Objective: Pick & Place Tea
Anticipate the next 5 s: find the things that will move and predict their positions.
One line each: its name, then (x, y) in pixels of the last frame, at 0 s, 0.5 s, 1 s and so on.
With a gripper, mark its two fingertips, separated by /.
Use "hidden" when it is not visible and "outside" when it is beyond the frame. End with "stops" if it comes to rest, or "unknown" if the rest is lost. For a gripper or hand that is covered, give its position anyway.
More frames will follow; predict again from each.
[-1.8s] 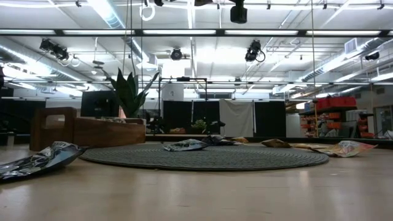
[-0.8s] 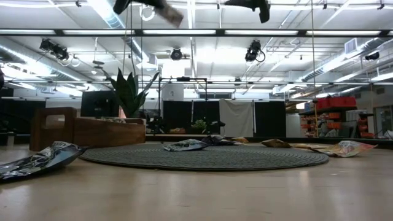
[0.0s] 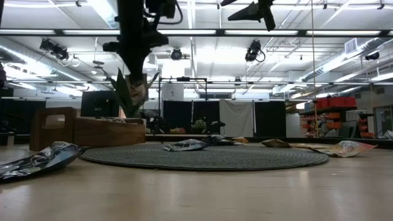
brown and white tea packet: (137, 89) (130, 104) (126, 118) (124, 122) (122, 123) stops
robot's left gripper: (136, 81)/(136, 81) (130, 92)/(130, 92) (128, 110)/(128, 110) (125, 112)/(125, 112) (124, 112)/(125, 112) (125, 105)/(135, 104) (137, 55)/(147, 48) stops
robot's right gripper: (221, 6)/(228, 19) (222, 6)/(228, 20) (221, 6)/(228, 19) (221, 5)/(228, 19) (221, 5)/(228, 19) (222, 7)/(228, 20) (238, 49)/(246, 57) (264, 96)/(269, 97) (274, 129)/(281, 129) (276, 144)/(284, 142) (274, 148)/(280, 146)

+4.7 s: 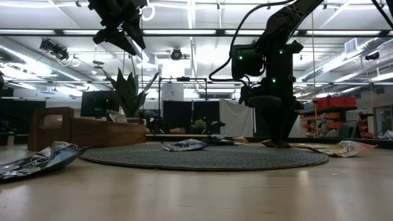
brown tea packet: (276, 144) (271, 133) (266, 122) (246, 94) (214, 52) (201, 37) (198, 35) (195, 32) (193, 40) (186, 49) (167, 61)
robot's left gripper: (136, 54)/(144, 48) (136, 54)/(144, 48) (136, 54)/(144, 48) (139, 52)/(148, 45) (154, 38)/(161, 24) (167, 38)/(174, 21) (187, 39)/(194, 21) (188, 39)/(195, 24) (192, 36)/(192, 36) (188, 44)/(188, 44) (146, 67)/(146, 67)
robot's right gripper: (275, 144)/(282, 142) (275, 149)/(279, 147) (277, 139)/(278, 138) (248, 96)/(248, 96) (219, 52)/(218, 52) (205, 44)/(204, 43) (202, 42)/(202, 41) (200, 39)/(200, 39) (201, 41)/(200, 40) (218, 46)/(215, 47) (229, 59)/(230, 60)

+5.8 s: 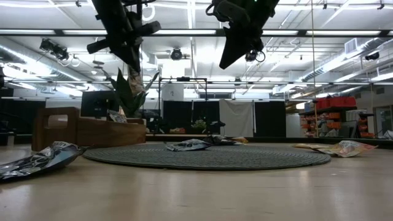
brown tea packet: (136, 81) (131, 96) (126, 112) (123, 122) (127, 123) (128, 121) stops
robot's left gripper: (139, 71)/(139, 71) (137, 89)/(137, 89) (128, 100)/(128, 100) (125, 112)/(125, 112) (128, 115)/(130, 115) (126, 114)/(134, 112) (137, 91)/(148, 87) (143, 60)/(153, 53) (143, 58)/(152, 50) stops
robot's right gripper: (222, 68)/(222, 68) (219, 67)/(219, 67) (218, 67)/(218, 67) (217, 66)/(217, 66) (215, 65)/(215, 65) (215, 64)/(215, 64) (221, 63)/(223, 65) (286, 57)/(287, 62) (333, 112)/(346, 116) (340, 142)/(356, 148) (348, 152)/(350, 153)

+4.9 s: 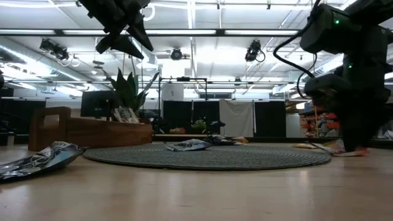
orange and pink tea packet: (341, 149) (302, 115) (246, 60) (227, 42) (226, 41) (226, 42) (225, 43) (217, 45) (189, 52) (148, 64) (107, 76)
robot's left gripper: (144, 58)/(152, 50) (145, 57)/(154, 49) (166, 41)/(173, 28) (188, 43)/(195, 28) (206, 41)/(212, 25) (217, 45)/(224, 29) (216, 47)/(220, 39) (214, 47)/(214, 47) (184, 33)/(184, 33) (129, 44)/(129, 44) (103, 67)/(103, 66)
robot's right gripper: (349, 152)/(356, 154) (312, 117)/(312, 117) (254, 65)/(254, 65) (232, 47)/(232, 47) (233, 48)/(233, 48) (232, 47)/(232, 47) (231, 46)/(231, 46) (233, 39)/(236, 44) (237, 4)/(238, 12) (231, 16)/(231, 17) (228, 28)/(228, 28)

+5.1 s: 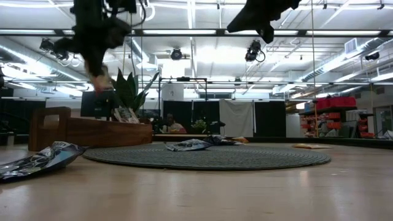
orange and pink tea packet: (99, 79) (98, 110) (95, 121) (96, 125) hidden hidden hidden hidden hidden hidden hidden
orange tea packet: (312, 146) (312, 146) (312, 146) (312, 146) (312, 146) (312, 146) (312, 146) (312, 146) (312, 146) (307, 145) (293, 134)
robot's left gripper: (96, 76)/(96, 76) (96, 107)/(96, 107) (95, 117)/(95, 117) (96, 122)/(96, 122) (100, 118)/(104, 117) (104, 108)/(113, 105) (127, 81)/(135, 76) (157, 47)/(163, 39) stops
robot's right gripper: (228, 29)/(228, 29) (228, 30)/(228, 30) (228, 30)/(228, 30) (228, 34)/(228, 34) (230, 37)/(230, 37) (230, 37)/(230, 37) (265, 78)/(266, 78) (310, 117)/(319, 118) (302, 132)/(313, 133) (306, 153)/(315, 151) (302, 148)/(302, 148)

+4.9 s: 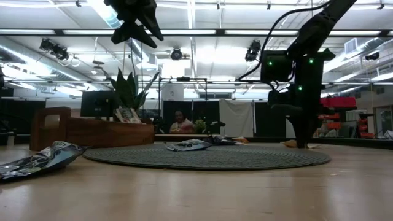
orange tea packet: (300, 144) (266, 94) hidden hidden hidden hidden hidden hidden hidden (161, 23) (112, 83)
robot's left gripper: (156, 47)/(162, 40) (155, 49)/(162, 43) (170, 35)/(175, 28) outside outside outside outside outside outside (157, 20)/(157, 20) (110, 78)/(110, 78)
robot's right gripper: (303, 151)/(304, 151) (275, 106)/(275, 106) (240, 14)/(240, 14) outside outside outside outside outside outside outside outside

